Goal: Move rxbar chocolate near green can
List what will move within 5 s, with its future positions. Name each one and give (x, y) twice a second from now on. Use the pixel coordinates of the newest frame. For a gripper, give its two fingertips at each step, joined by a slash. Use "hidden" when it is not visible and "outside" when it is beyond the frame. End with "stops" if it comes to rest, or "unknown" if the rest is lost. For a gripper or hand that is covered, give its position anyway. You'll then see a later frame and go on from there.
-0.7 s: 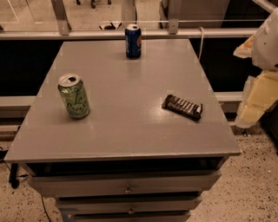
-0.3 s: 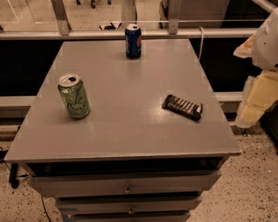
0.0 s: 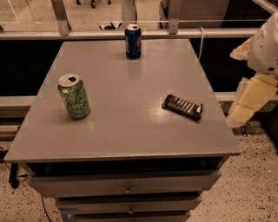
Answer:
black RXBAR chocolate bar: (182, 108) (182, 108) (182, 108) (182, 108) (182, 108) (182, 108) (180, 111) (182, 107) (172, 97) (152, 88) (127, 94)
robot gripper with yellow fingers: (231, 124)/(232, 55) (198, 114)/(209, 57) (182, 115)/(197, 65) (177, 122)/(192, 74) (175, 125)/(189, 82) (175, 123)/(185, 90) (175, 114)/(179, 100) (176, 106)/(178, 100) (167, 95)/(168, 91) (148, 85)/(148, 81) (123, 91)/(123, 87)

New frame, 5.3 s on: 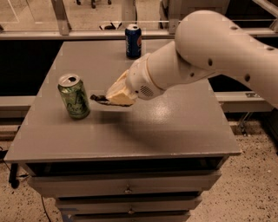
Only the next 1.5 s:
black RXBAR chocolate bar: (111, 101) (100, 108) (96, 116) (96, 123)
green LaCroix can: (74, 97) (66, 97) (63, 98) (63, 98)
robot gripper with yellow fingers: (107, 98)/(108, 94) (95, 105)/(96, 102) (87, 116)/(92, 102) (83, 124)/(92, 99)

